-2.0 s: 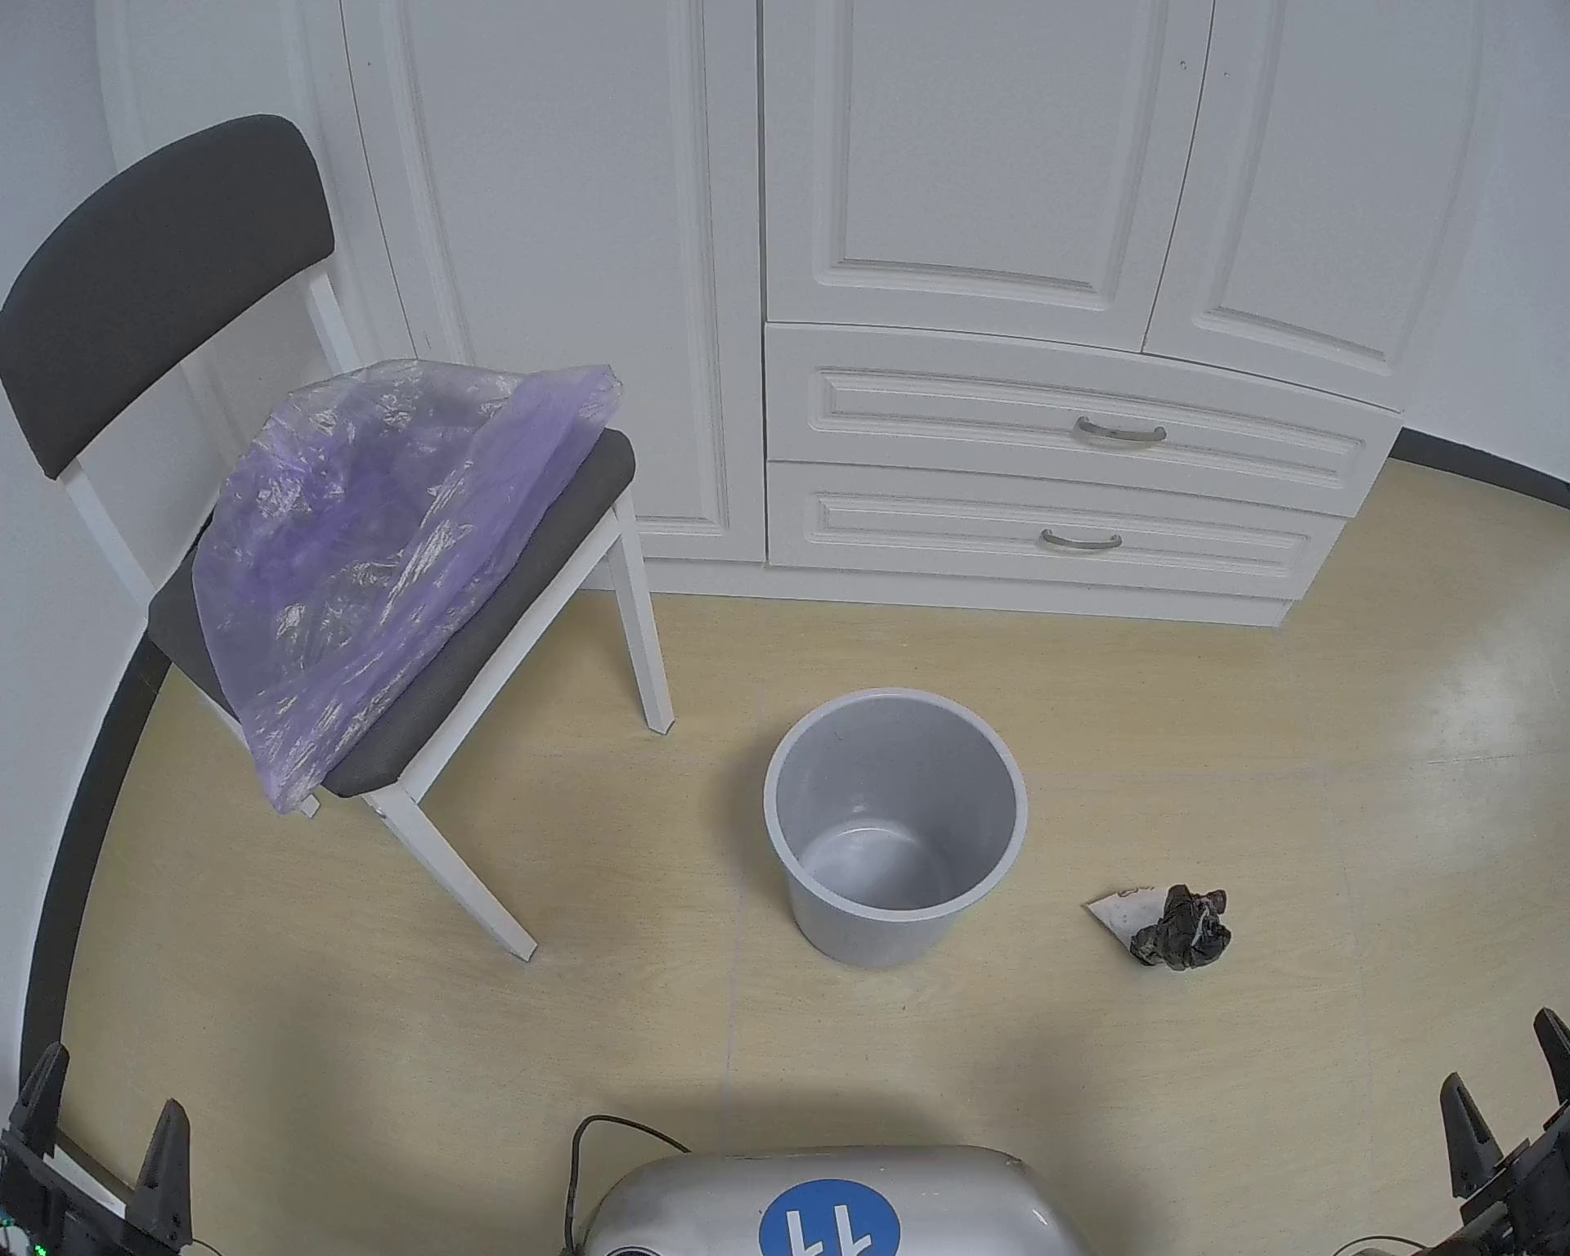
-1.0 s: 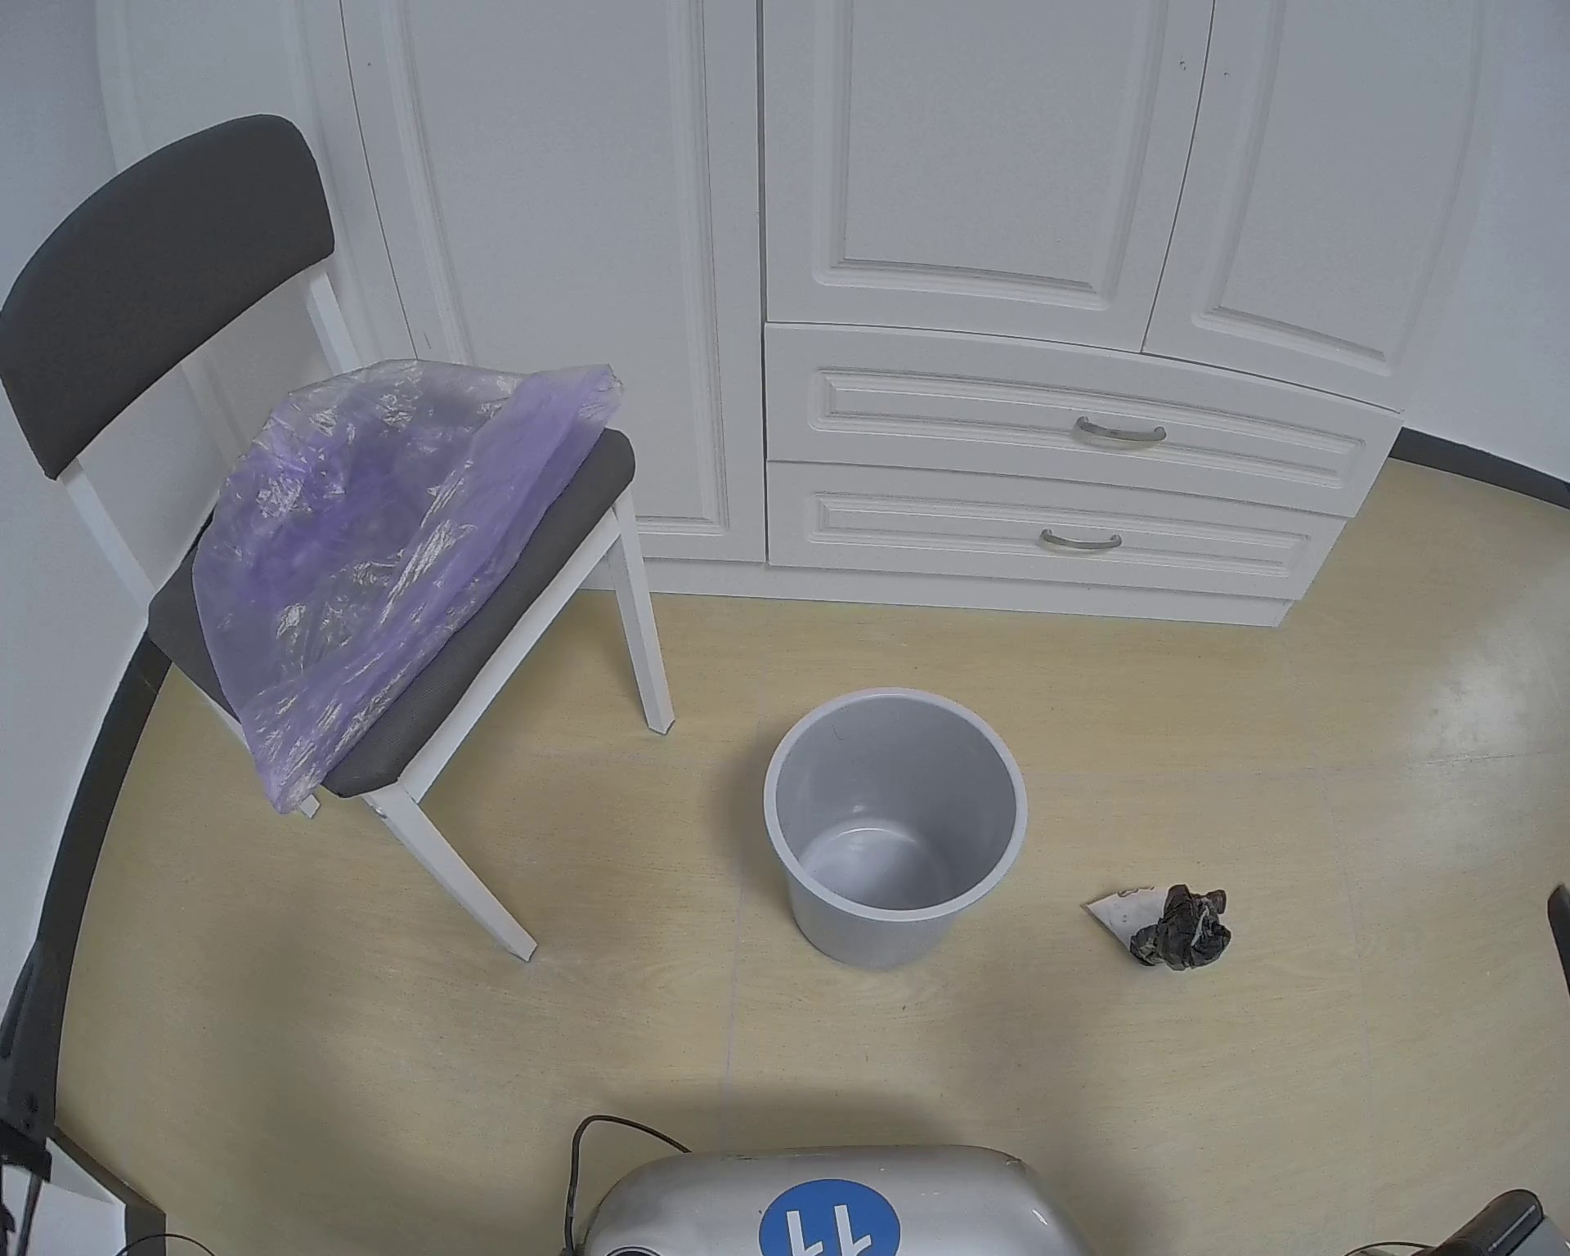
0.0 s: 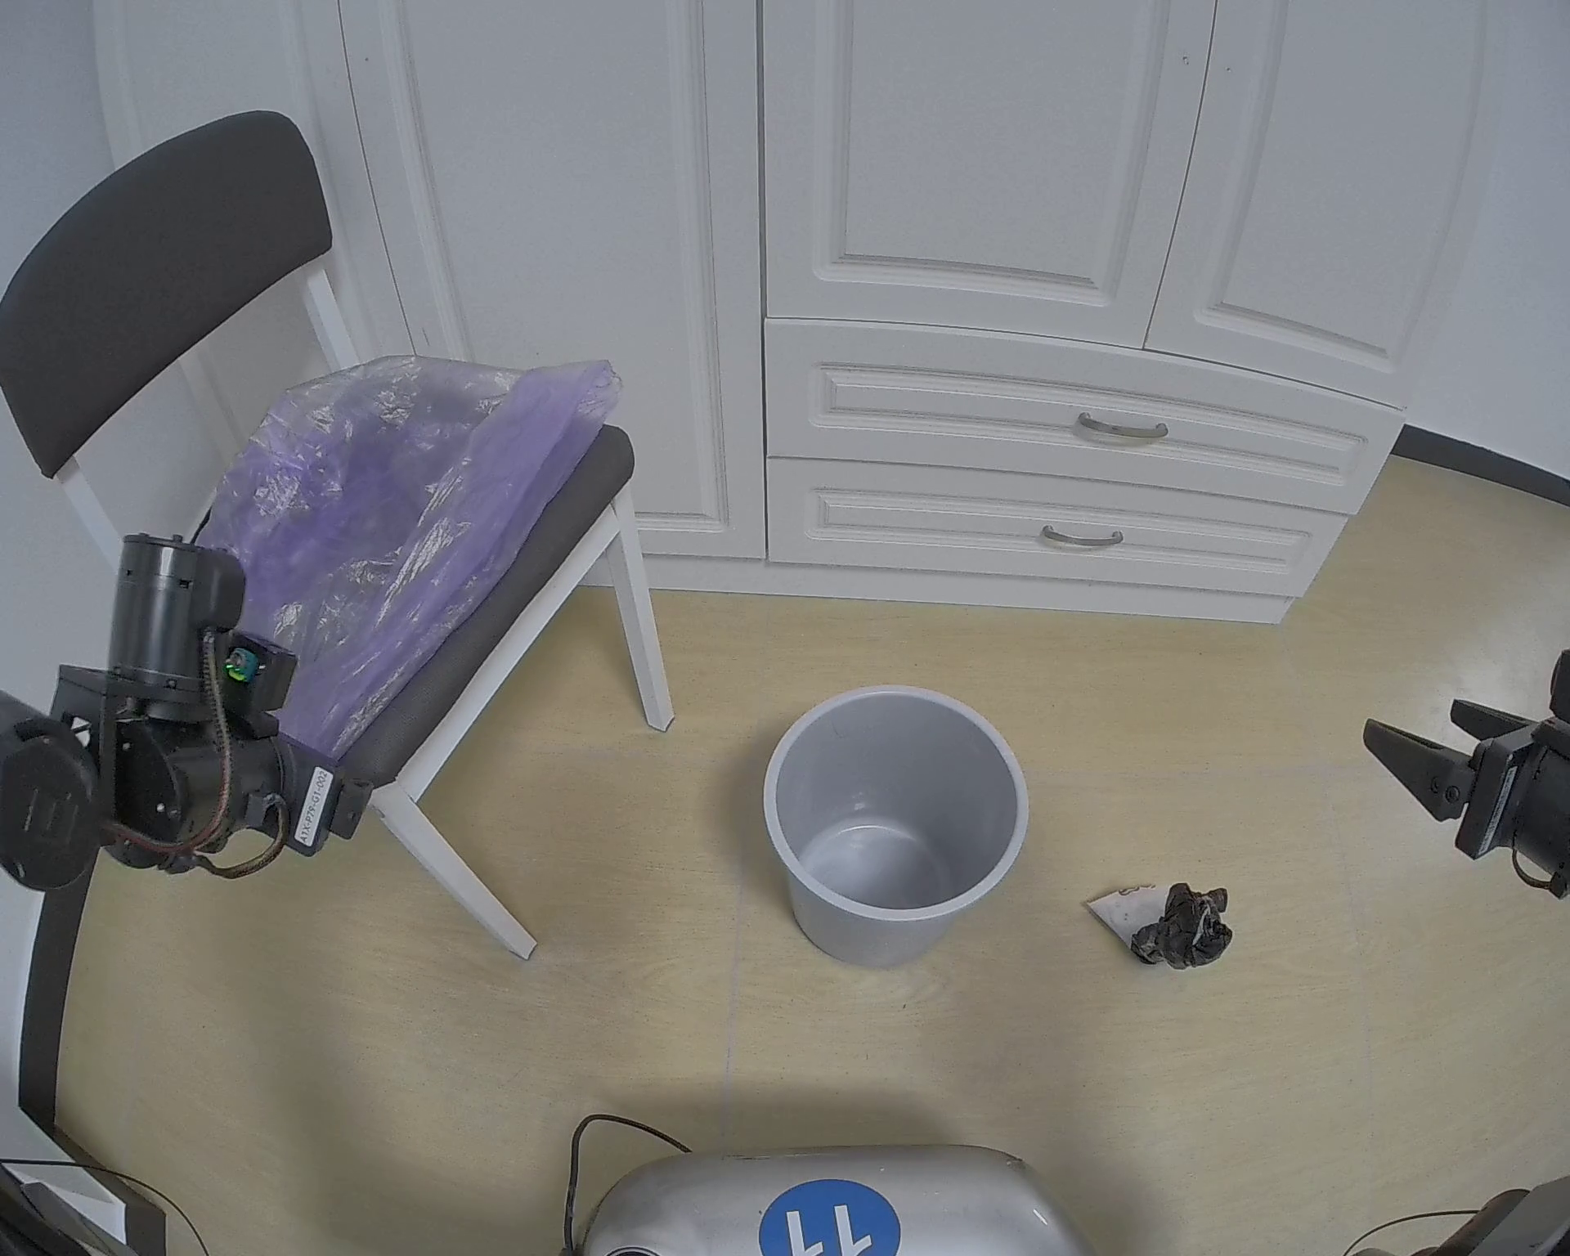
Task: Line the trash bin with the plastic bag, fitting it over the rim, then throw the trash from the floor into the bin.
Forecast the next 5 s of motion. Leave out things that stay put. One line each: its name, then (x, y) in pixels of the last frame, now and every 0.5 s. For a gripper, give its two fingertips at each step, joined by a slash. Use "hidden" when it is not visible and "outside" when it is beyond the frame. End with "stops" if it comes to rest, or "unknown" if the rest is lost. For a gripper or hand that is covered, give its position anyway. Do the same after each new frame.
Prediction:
purple plastic bag: (388, 552) (388, 552) (394, 542) (399, 522) (405, 500) (403, 491) (401, 484) (395, 488) (396, 507) (415, 518) (433, 528)
robot's left gripper: (237, 720)/(360, 784) (202, 699)/(316, 754) (217, 666)/(331, 712) (195, 565)/(308, 616) (212, 574)/(323, 626) (214, 581)/(321, 634) (268, 602)/(274, 605) (272, 617)/(278, 618) (280, 650)/(287, 650) (313, 642)/(320, 641) (352, 580)/(360, 581)
robot's right gripper: (1373, 730)/(1455, 711) (1353, 748)/(1437, 727) (1352, 747)/(1437, 726) (1353, 743)/(1437, 723) (1352, 745)/(1436, 724) (1347, 748)/(1430, 726) (1346, 752)/(1429, 730) (1353, 756)/(1436, 729) (1361, 765)/(1446, 728) (1344, 794)/(1431, 749) (1309, 711)/(1406, 671)

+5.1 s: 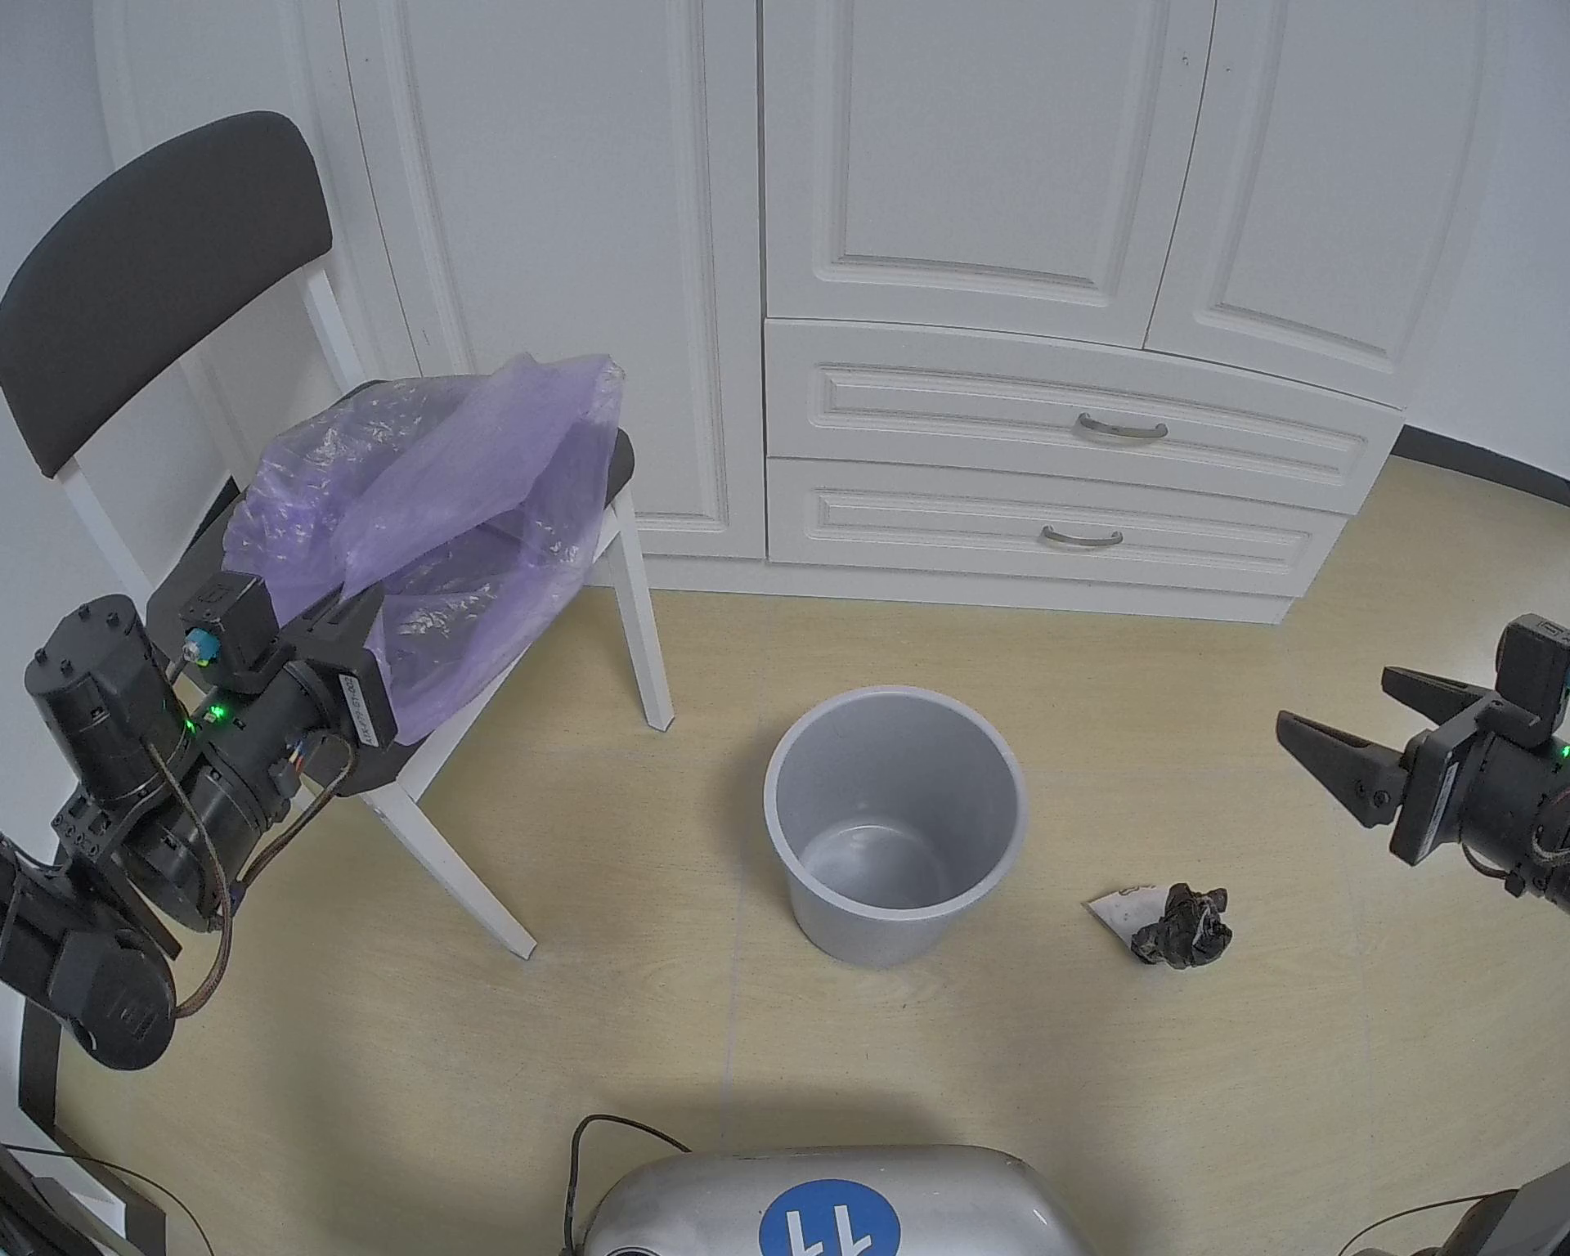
purple plastic bag: (437, 530) (473, 547) (508, 579) (554, 616) (613, 670) (640, 768) (650, 881) (652, 927) (616, 900) (587, 876) (593, 867)
robot's left gripper: (366, 582)/(374, 583) (384, 567)/(392, 568) (402, 564)/(411, 567) (424, 577)/(433, 581) (422, 605)/(431, 611) (445, 658)/(453, 667) (464, 722)/(472, 734) (423, 689)/(431, 701) (351, 580)/(354, 591) (284, 552)/(283, 564) (254, 566)/(251, 579)
robot's right gripper: (1286, 721)/(1385, 679) (1168, 722)/(1283, 679) (1108, 759)/(1231, 715) (1074, 753)/(1198, 727) (1060, 703)/(1178, 713) (1056, 721)/(1163, 739) (1030, 795)/(1137, 800) (964, 908)/(1071, 897) (952, 961)/(1046, 943) (940, 838)/(1010, 830) (938, 903)/(1005, 887)

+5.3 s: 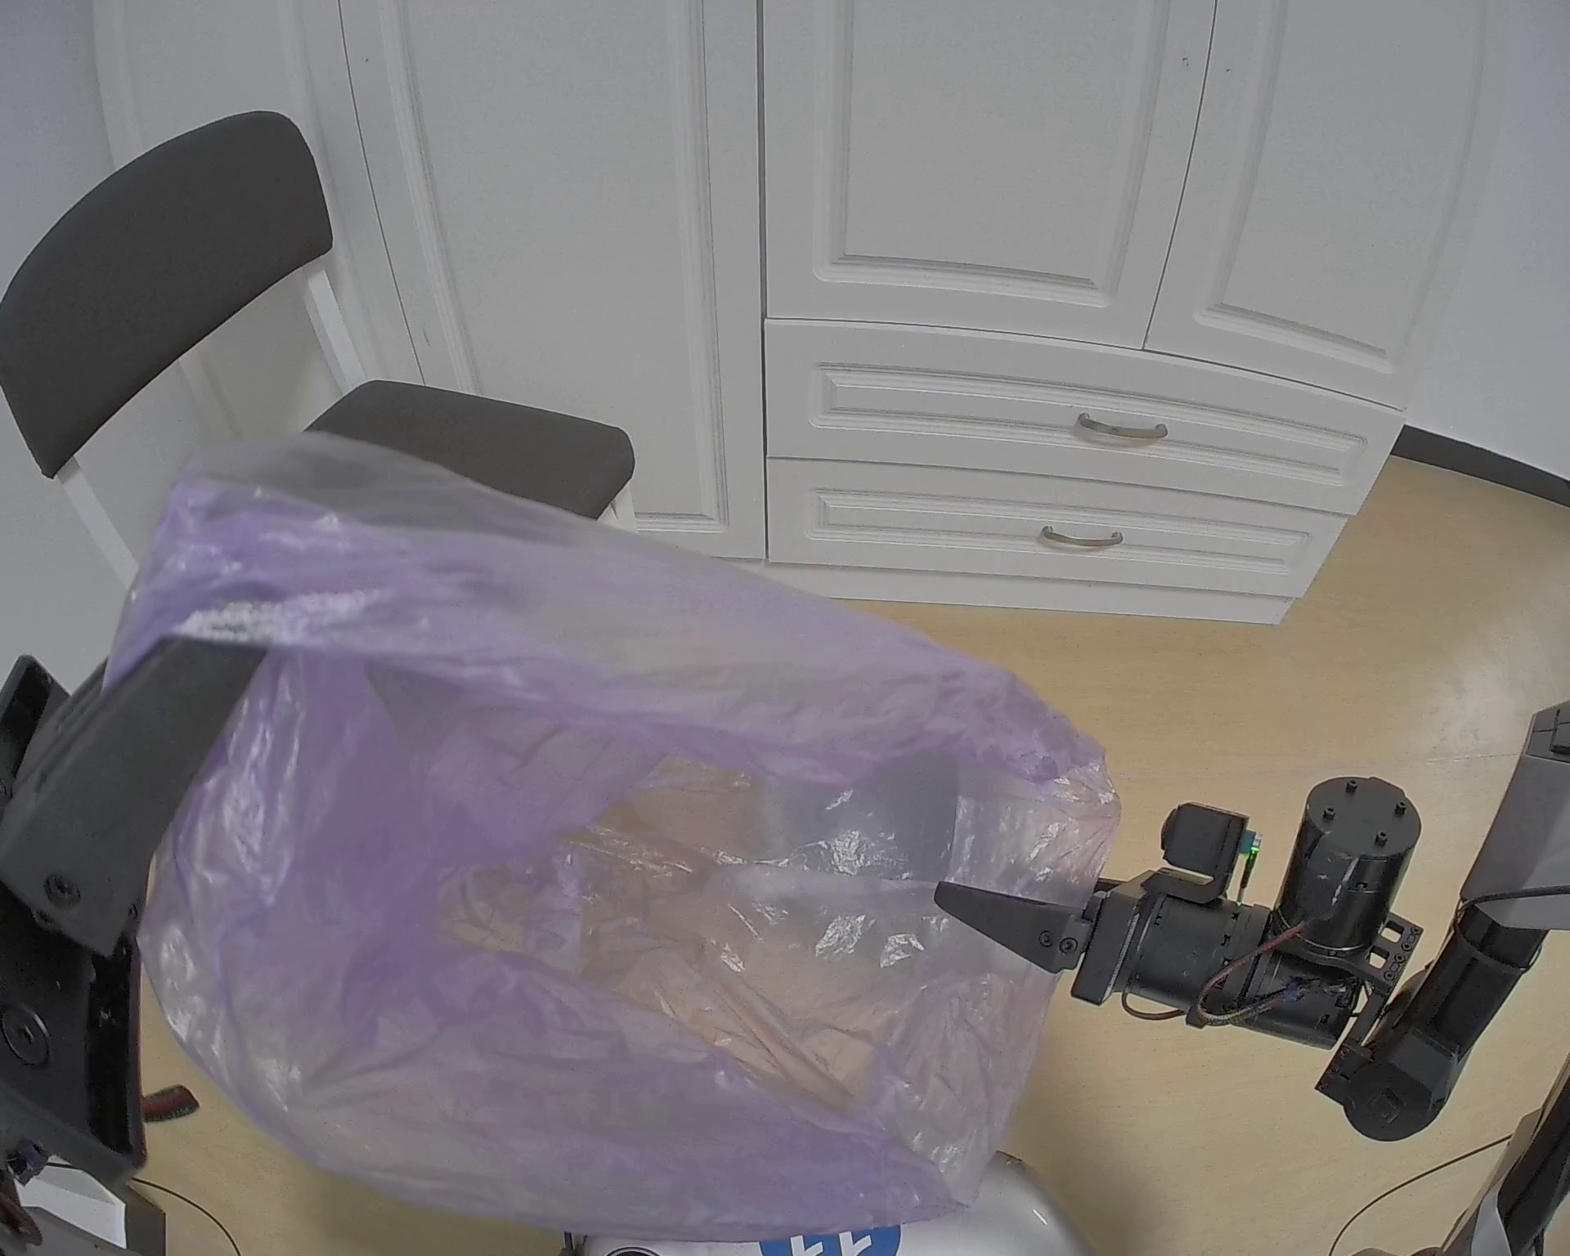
purple plastic bag: (596, 861) (577, 879) (556, 893) (556, 907) (592, 917) (711, 905) (846, 892) (917, 914) (989, 936) (992, 936) (965, 924)
robot's left gripper: (251, 572)/(247, 585) (258, 593)/(256, 607) (259, 595)/(256, 609) (259, 603)/(256, 618) (282, 667)/(280, 684) (438, 728)/(443, 743) (602, 785)/(610, 794) (674, 856)/(683, 863) (662, 863)/(670, 870) (596, 815)/(604, 820) (535, 778)/(543, 782)
robot's right gripper: (947, 894)/(1014, 875) (969, 868)/(1036, 848) (945, 934)/(1017, 897) (905, 968)/(984, 929) (957, 925)/(962, 923) (1027, 837)/(1031, 836) (1098, 831)/(1102, 831) (1218, 710)/(1222, 711) (1306, 807)/(1312, 801) (1358, 860)/(1363, 853) (1368, 901)/(1373, 895)

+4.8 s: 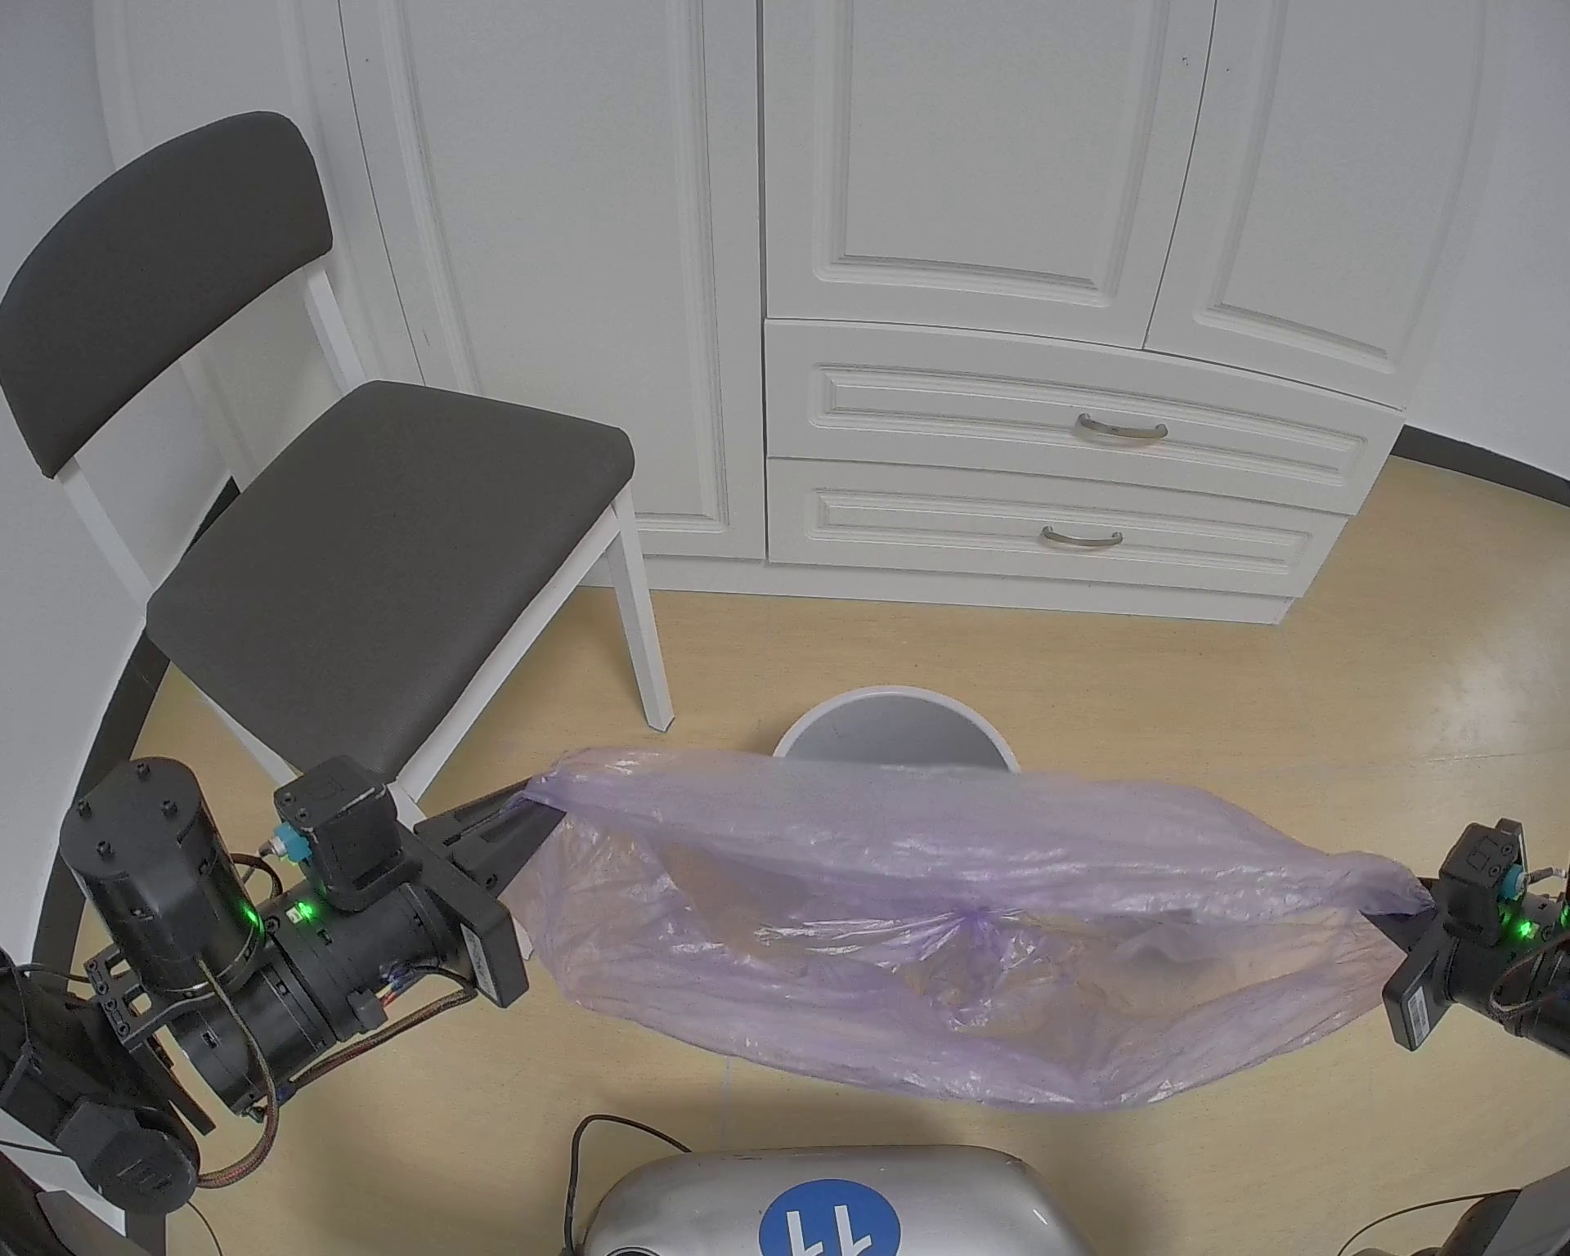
purple plastic bag: (966, 927) (963, 920) (960, 913) (957, 905) (961, 889) (975, 828) (991, 756) (942, 739) (878, 746) (895, 768) (913, 790)
robot's left gripper: (552, 786)/(560, 791) (511, 771)/(519, 776) (489, 766)/(497, 771) (472, 759)/(479, 763) (495, 739)/(503, 743) (621, 659)/(630, 663) (816, 563)/(825, 564) (889, 573)/(898, 573) (879, 585)/(887, 585) (900, 624)/(907, 624) (930, 636)/(937, 636)
robot's right gripper: (1364, 894)/(1370, 887) (1365, 910)/(1370, 903) (1383, 912)/(1388, 905) (1406, 901)/(1411, 894) (1400, 893)/(1405, 886) (1315, 796)/(1320, 790) (1138, 667)/(1145, 664) (966, 670)/(973, 668) (943, 694)/(949, 692) (970, 734)/(976, 733) (1025, 741)/(1030, 740)

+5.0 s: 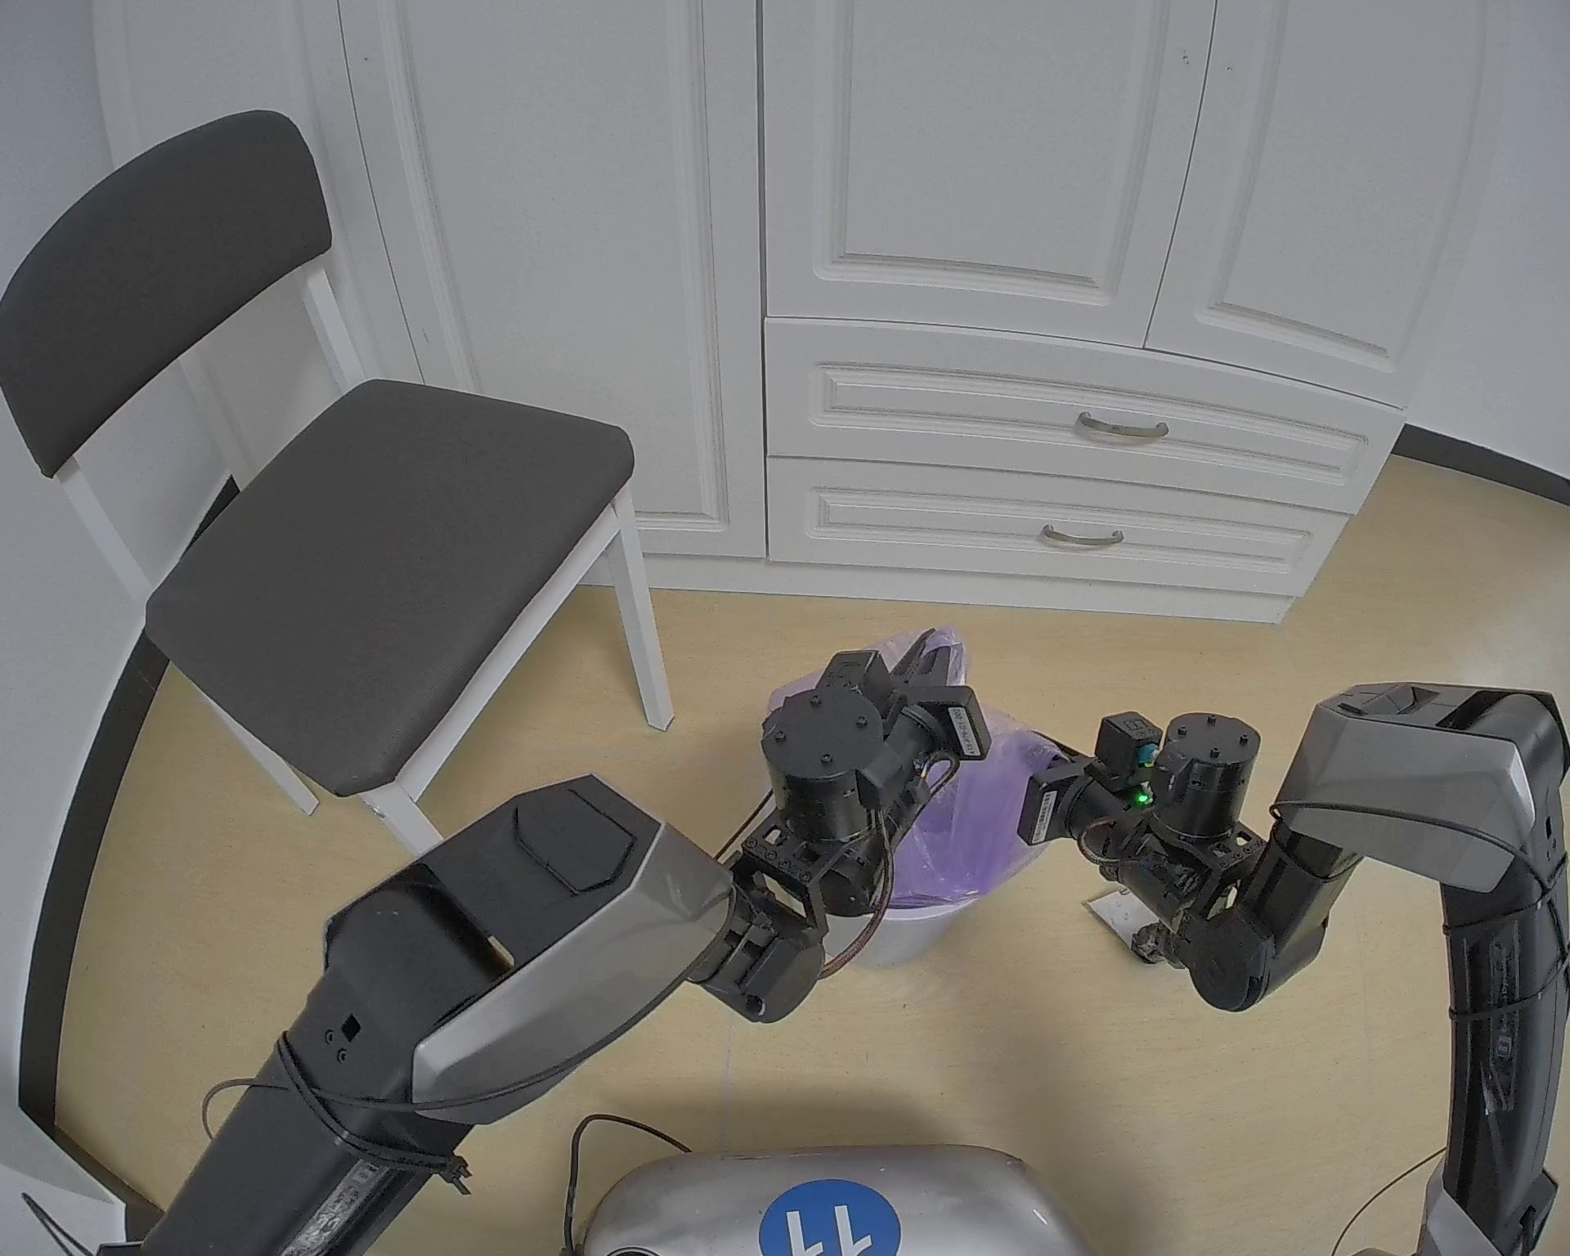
purple plastic bag: (913, 790) (925, 791) (947, 792) (940, 796) (926, 799) (886, 797) (879, 810) stops
robot's left gripper: (930, 636)/(937, 636) (906, 665)/(912, 663) (953, 665)/(959, 664) (950, 666)/(956, 665) (877, 677)/(882, 676) (812, 652)/(817, 649) (807, 664)/(813, 662) (815, 675)/(820, 674) (826, 686)/(831, 685) (788, 696)/(793, 695) (729, 686)/(734, 685)
robot's right gripper: (1025, 741)/(1030, 740) (1066, 729)/(1071, 729) (1091, 698)/(1096, 697) (1073, 699)/(1078, 697) (1015, 722)/(1020, 720) (916, 722)/(921, 721) (876, 748)/(880, 749) (896, 759)/(900, 760) (906, 769)/(910, 770) (916, 758)/(920, 760) (970, 708)/(975, 708)

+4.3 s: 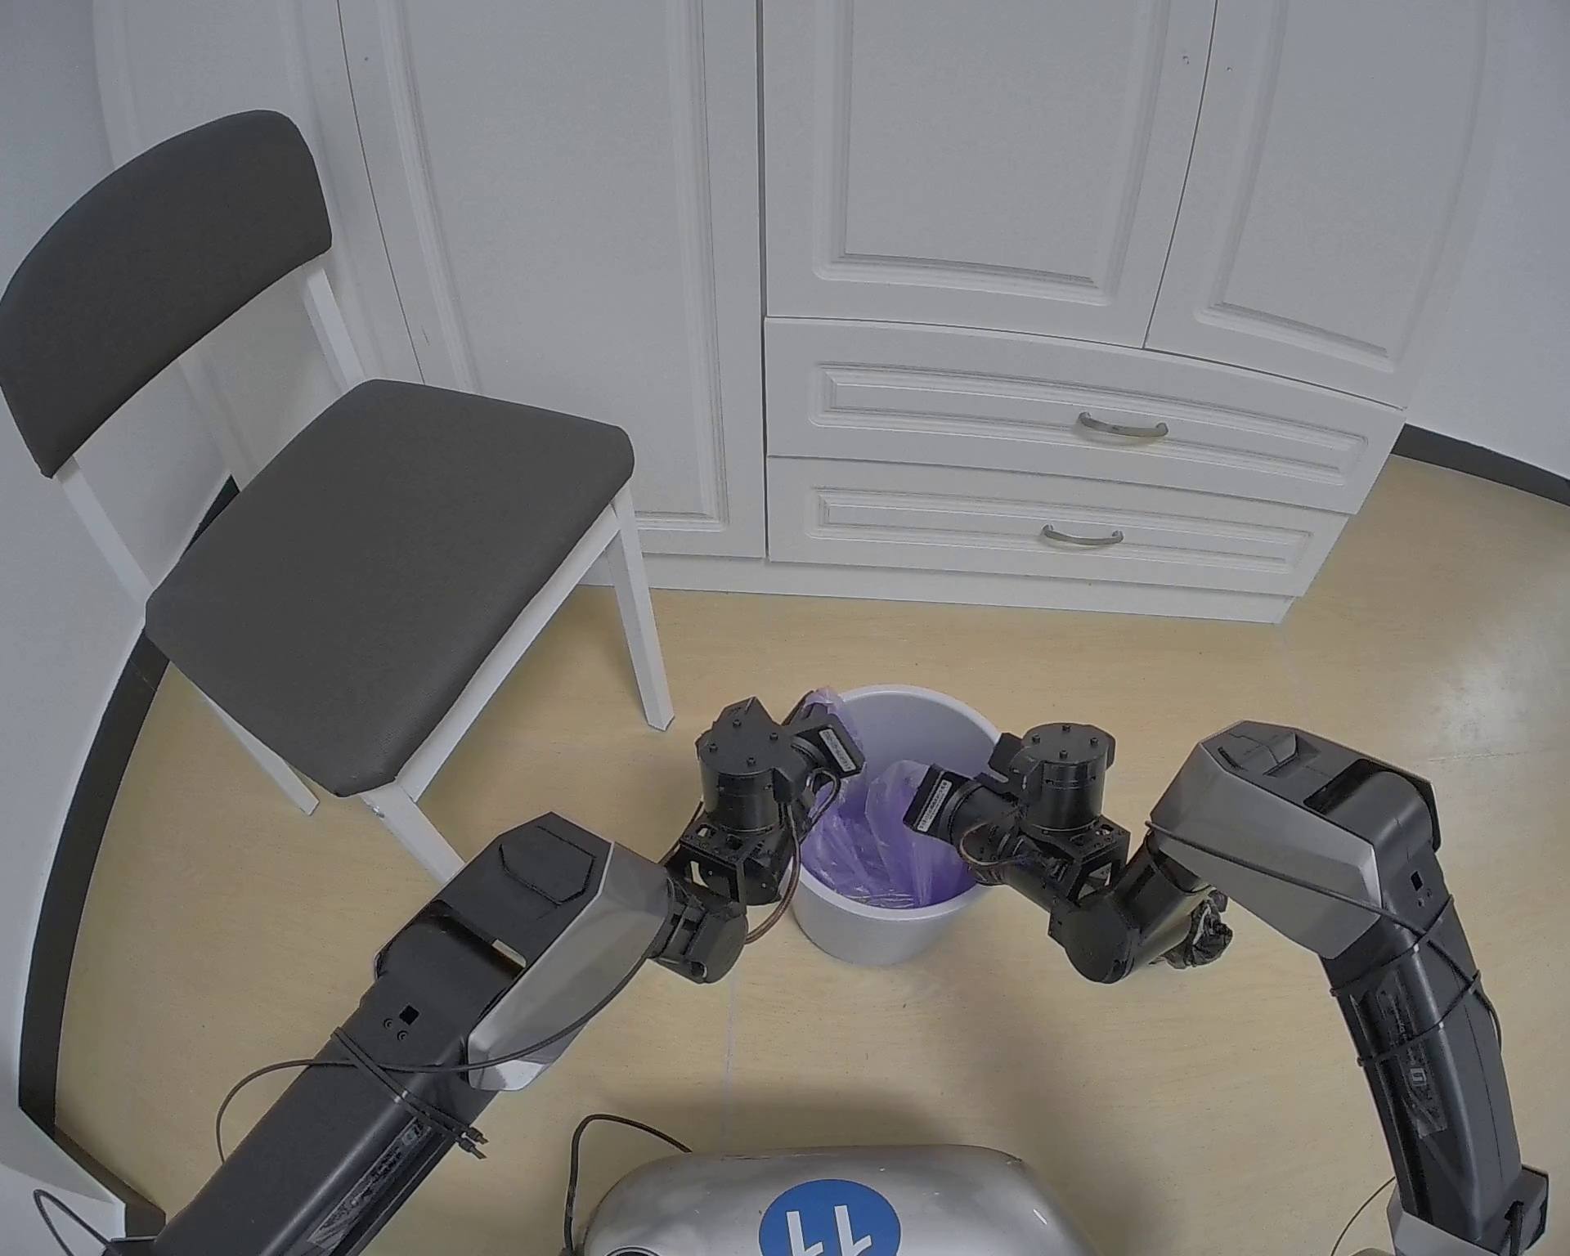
robot's left gripper: (812, 696)/(816, 694) (754, 700)/(759, 699) (693, 681)/(698, 679) (666, 676)/(671, 675) (668, 696)/(673, 694) (642, 720)/(647, 719) (644, 765)/(649, 765) (645, 805)/(651, 806) (660, 823)/(665, 824) (658, 780)/(663, 780) (657, 794)/(662, 794)
robot's right gripper: (904, 771)/(908, 773) (953, 719)/(957, 720) (1011, 702)/(1016, 702) (1058, 712)/(1063, 711) (1098, 743)/(1102, 742) (1119, 770)/(1124, 768) (1133, 821)/(1137, 819) (1147, 843)/(1151, 840) (1126, 870)/(1130, 868) (1088, 791)/(1093, 790) (1089, 803)/(1094, 802)

